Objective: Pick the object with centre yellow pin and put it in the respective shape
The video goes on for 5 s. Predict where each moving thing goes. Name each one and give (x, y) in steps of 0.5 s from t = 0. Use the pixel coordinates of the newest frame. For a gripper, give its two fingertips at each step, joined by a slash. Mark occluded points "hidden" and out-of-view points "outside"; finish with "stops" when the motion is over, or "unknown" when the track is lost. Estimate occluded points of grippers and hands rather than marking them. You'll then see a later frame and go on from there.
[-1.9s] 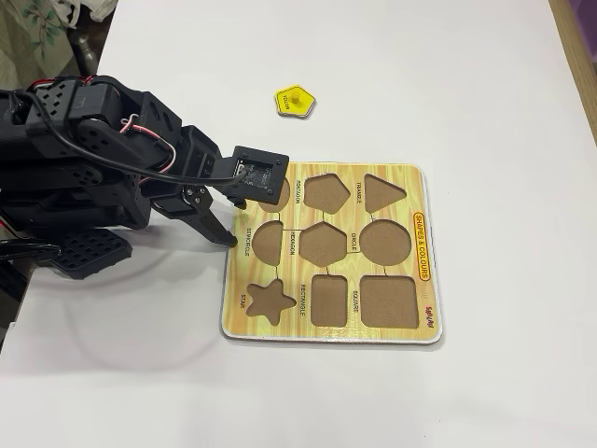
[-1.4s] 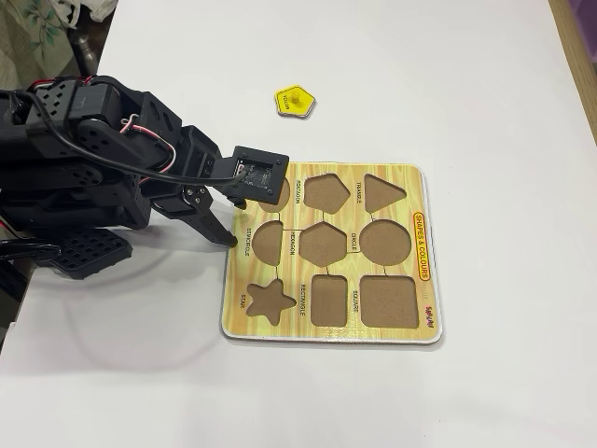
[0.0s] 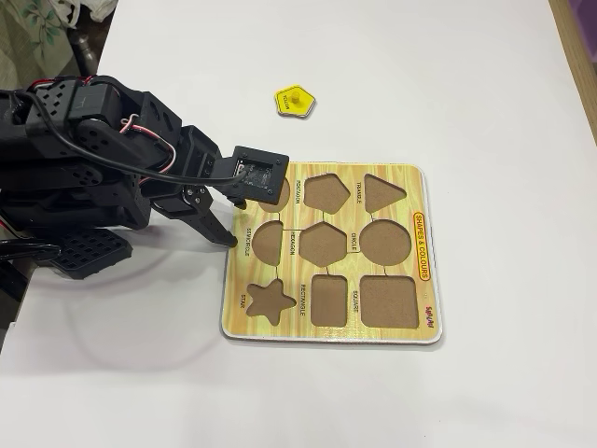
gripper: (237, 221)/(227, 252) (237, 221)/(227, 252) (237, 222)/(227, 252) (239, 216)/(229, 247) (234, 181)/(223, 213) (243, 120)/(240, 151) (246, 65)/(257, 89) (273, 40)/(288, 62) (306, 46)/(313, 70) (312, 65)/(312, 90) (310, 91)/(309, 115)

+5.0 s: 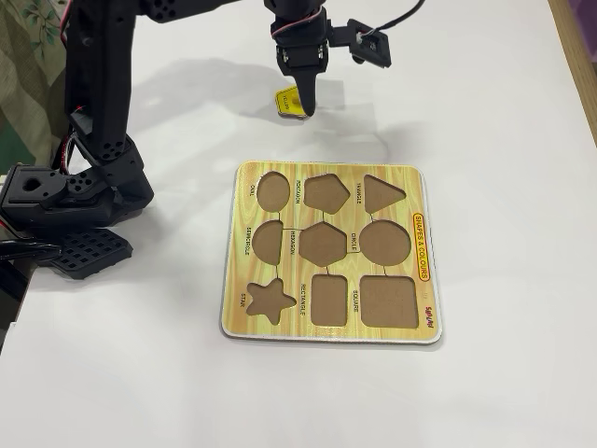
yellow pentagon puzzle piece: (295, 102) (295, 102) (295, 102) (294, 104) (293, 105) (292, 106) (291, 106) (291, 106) (300, 117) (312, 131) (308, 146)
gripper: (310, 91)/(309, 115) (307, 89)/(307, 113) (300, 97)/(299, 120) (297, 105)/(297, 126) (294, 103)/(294, 125) (288, 107)/(287, 128) (287, 107)/(287, 126) (287, 106)/(287, 111) (294, 110)/(294, 115) (309, 128)/(307, 133) (306, 143)/(304, 149)

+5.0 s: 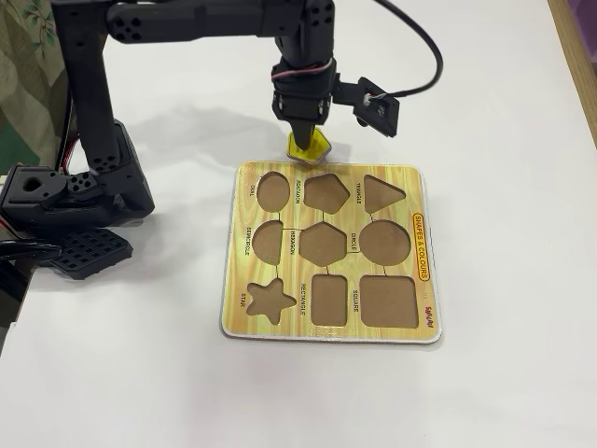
yellow pentagon puzzle piece: (308, 146) (317, 172) (323, 176) (328, 181) (334, 186) (335, 189) (331, 195) (324, 197) stops
gripper: (306, 143)/(304, 149) (314, 167)/(313, 173) (317, 178)/(317, 185) (313, 182)/(313, 188) (330, 179)/(329, 185) (330, 179)/(329, 185) (332, 187)/(331, 194) (317, 194)/(316, 200) (314, 182)/(313, 188) stops

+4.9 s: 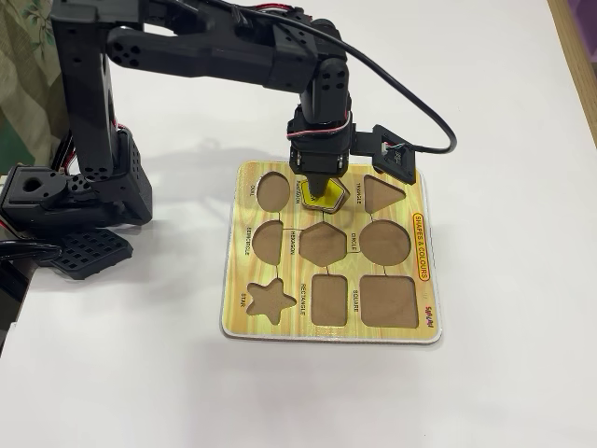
gripper: (316, 180)/(316, 186) (315, 177)/(315, 183) (328, 166)/(327, 172) (319, 153)/(318, 159) (292, 166)/(291, 172) (270, 180)/(268, 186) (256, 182)/(254, 189) (241, 197)/(239, 204) (241, 215)/(238, 221) (242, 220)/(240, 226) (242, 220)/(240, 226)

